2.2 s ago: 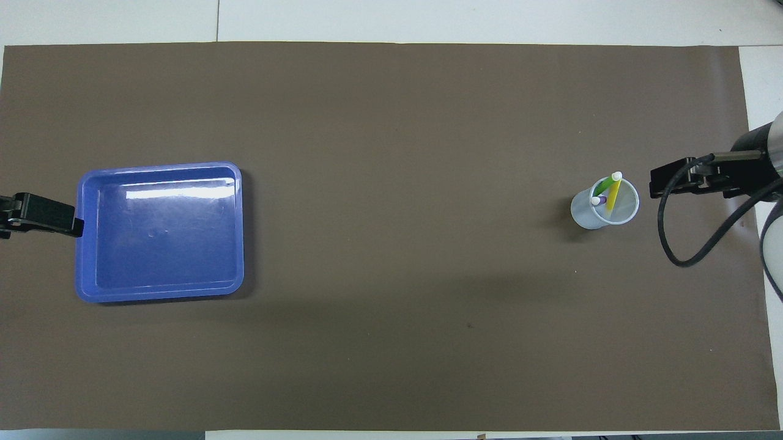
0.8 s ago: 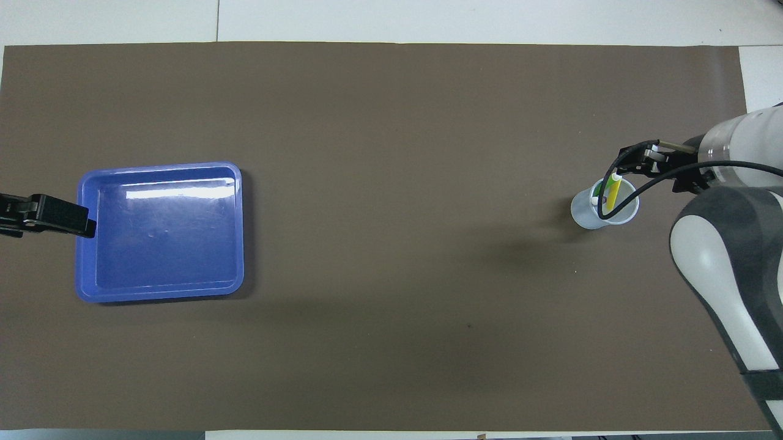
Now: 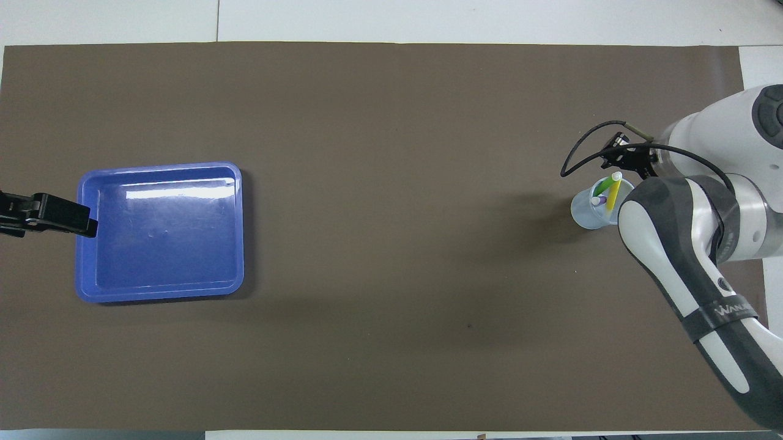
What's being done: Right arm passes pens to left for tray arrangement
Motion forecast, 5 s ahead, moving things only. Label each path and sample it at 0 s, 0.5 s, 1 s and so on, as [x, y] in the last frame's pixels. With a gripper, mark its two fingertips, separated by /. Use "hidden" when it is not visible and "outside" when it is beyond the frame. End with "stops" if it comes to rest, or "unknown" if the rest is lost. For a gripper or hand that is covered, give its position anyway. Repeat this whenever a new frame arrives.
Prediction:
green pen: [599, 191] [599, 191] [600, 191] [609, 187] [617, 179] [567, 175] [453, 180] [343, 203] [283, 223] [259, 247] [252, 251]
robot's left gripper: [88, 228]/[21, 228] [88, 235]/[21, 236] [90, 245]/[24, 247] [96, 249]/[31, 252] [112, 241]/[50, 252] [139, 213]/[87, 239] [154, 200]/[111, 241] [168, 174]/[148, 236] [144, 152]/[156, 222] [179, 158]/[192, 227] [215, 190]/[224, 259]
robot's right gripper: [638, 187]/[606, 164] [632, 189]/[606, 170] [623, 185]/[610, 175] [627, 179]/[620, 174] [666, 174]/[658, 167] [617, 167]/[612, 158] [490, 180]/[488, 168] [366, 201]/[364, 188] [315, 227]/[313, 214] [293, 248]/[291, 235] [286, 254]/[283, 241]

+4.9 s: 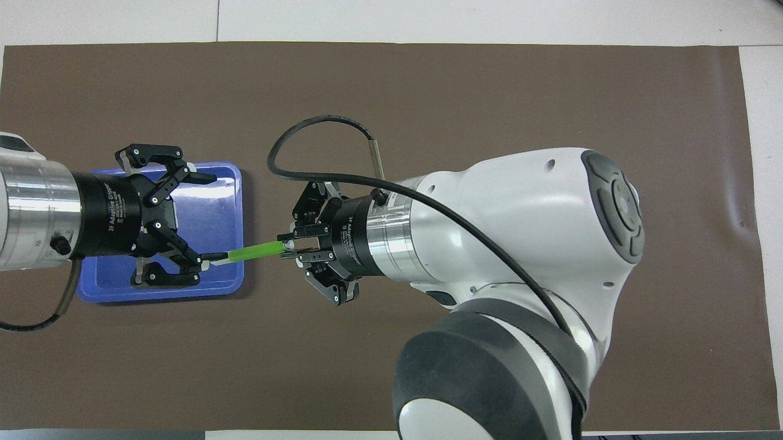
green pen: [252, 252] [251, 248] [251, 248] [251, 247] [249, 242] [238, 232] [176, 220] [158, 238] [173, 230] [197, 216] [195, 218]
robot's left gripper: [208, 180]/[218, 250] [225, 209]/[233, 277] [229, 211]/[239, 272] [242, 238]/[244, 252] [240, 237]/[242, 250] [229, 226]/[231, 239] [169, 210]/[170, 222] [154, 219]/[149, 227] [177, 210]/[169, 213] [203, 201]/[195, 202] [201, 205]/[193, 205]
robot's right gripper: [287, 253]/[284, 240] [286, 250]/[283, 237] [286, 250]/[283, 237] [286, 245]/[283, 233] [286, 246]/[283, 230] [316, 263]/[299, 194] [436, 231]/[401, 178] [559, 220]/[506, 201] [640, 185]/[587, 178] [636, 174]/[591, 172] [638, 178]/[600, 177]

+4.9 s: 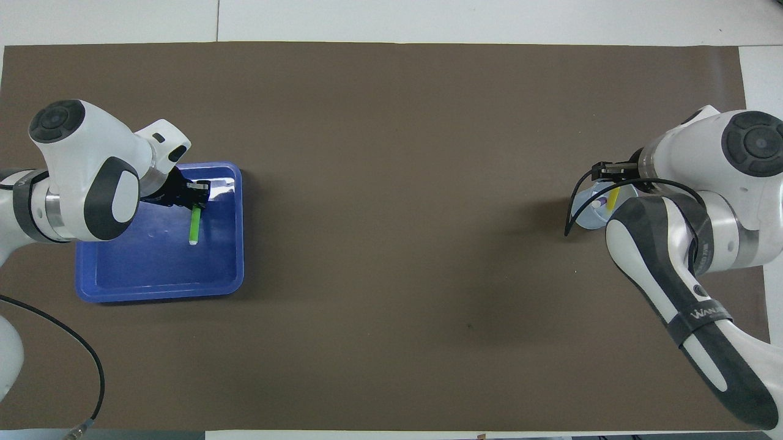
yellow pen: [612, 198] [612, 198] [620, 196] [643, 193] [592, 190] [469, 188] [365, 194] [293, 210] [267, 233] stops
robot's left gripper: [202, 203]/[194, 204] [195, 207]/[186, 207] [201, 211]/[177, 213] [201, 210]/[165, 214] [177, 204]/[130, 215] [161, 200]/[115, 229] [168, 192]/[142, 252] [171, 192]/[177, 265] [205, 187]/[222, 259] [227, 202]/[246, 268] [230, 198]/[250, 261]
robot's right gripper: [638, 178]/[601, 177] [623, 177]/[611, 177] [630, 173]/[621, 173] [669, 169]/[658, 168] [629, 168]/[620, 165] [493, 176]/[487, 167] [394, 184]/[391, 173] [331, 210]/[329, 198] [306, 233]/[303, 220] stops

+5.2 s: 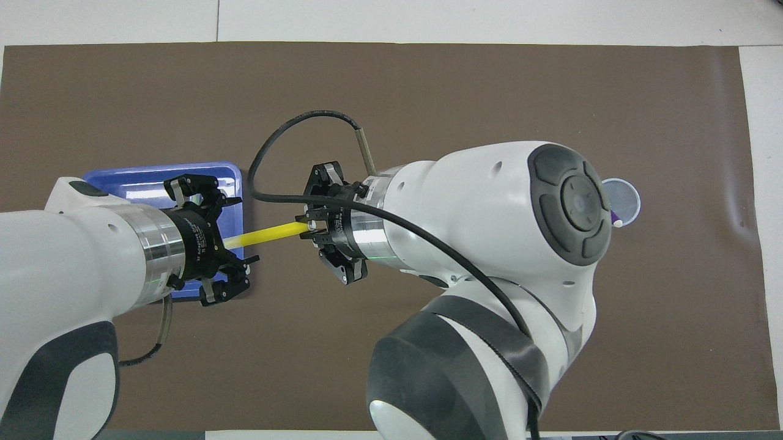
yellow pen: [264, 236] [270, 226] [267, 221] [259, 214] [182, 203] [127, 219] [129, 231] [143, 238] [149, 233] [153, 232] [158, 231]
robot's left gripper: [233, 201]/[250, 256] [246, 222]/[249, 234] [246, 220]/[250, 232] [237, 212]/[241, 224] [160, 189]/[162, 201] [111, 203]/[109, 214] [115, 220]/[109, 226] [147, 219]/[139, 222] [154, 216]/[146, 217] [156, 214]/[145, 216] [166, 209]/[125, 217]
robot's right gripper: [306, 233]/[302, 220] [306, 224]/[303, 212] [308, 224]/[304, 209] [392, 221]/[375, 159] [516, 218]/[477, 177] [615, 210]/[566, 191] [627, 220]/[582, 210] [640, 220]/[599, 213] [632, 225]/[599, 220] [618, 223]/[610, 222] [637, 211]/[628, 210]

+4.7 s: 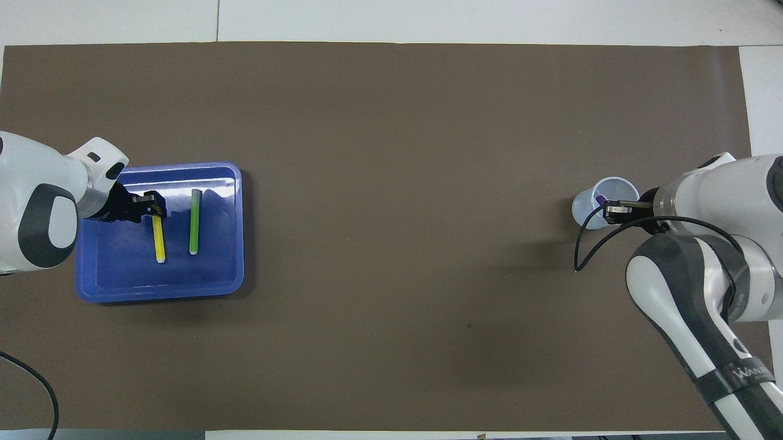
purple pen: [608, 208] [604, 195] [528, 190] [398, 204] [332, 209] [294, 199] [267, 195] [263, 198] [259, 200] stops
robot's left gripper: [161, 212]/[138, 216] [166, 209]/[125, 217] [144, 196]/[100, 209] [129, 176]/[88, 211] [167, 164]/[142, 223] [206, 160]/[193, 230] [227, 153]/[227, 221] [232, 166]/[237, 230] [239, 171]/[244, 233] [249, 173]/[256, 228] [257, 191]/[259, 207]
robot's right gripper: [620, 221]/[611, 219] [642, 209]/[632, 207] [556, 208]/[548, 203] [414, 225]/[407, 217] [345, 227]/[339, 215] [311, 198]/[307, 185] [279, 207]/[275, 194] [276, 209]/[272, 196] [272, 211]/[268, 198] stops

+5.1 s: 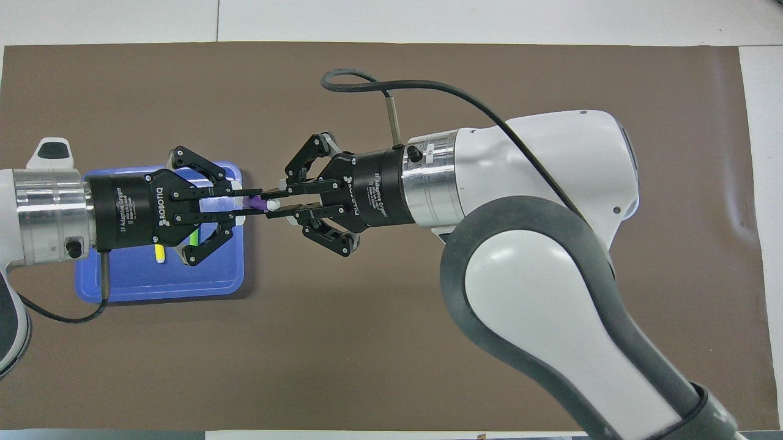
purple pen: [257, 202] [259, 202] [249, 199] [211, 198] [145, 220] [106, 243] [103, 240] [115, 240] [127, 242] stops
robot's left gripper: [257, 192]/[259, 206] [258, 193]/[259, 206] [255, 191]/[257, 204] [212, 186]/[214, 199] [145, 208]/[143, 219] [110, 238]/[103, 244] [106, 235]/[98, 238] [119, 236]/[111, 238] [126, 238]/[110, 242] [135, 234]/[93, 243] [129, 221]/[85, 230]
robot's right gripper: [270, 212]/[265, 199] [274, 215]/[267, 195] [327, 233]/[296, 174] [411, 213]/[369, 177] [540, 174]/[495, 154] [639, 157]/[589, 146] [711, 162]/[654, 151] [744, 171]/[680, 160] [740, 176]/[674, 167] [756, 183]/[687, 176] [751, 186]/[682, 180]

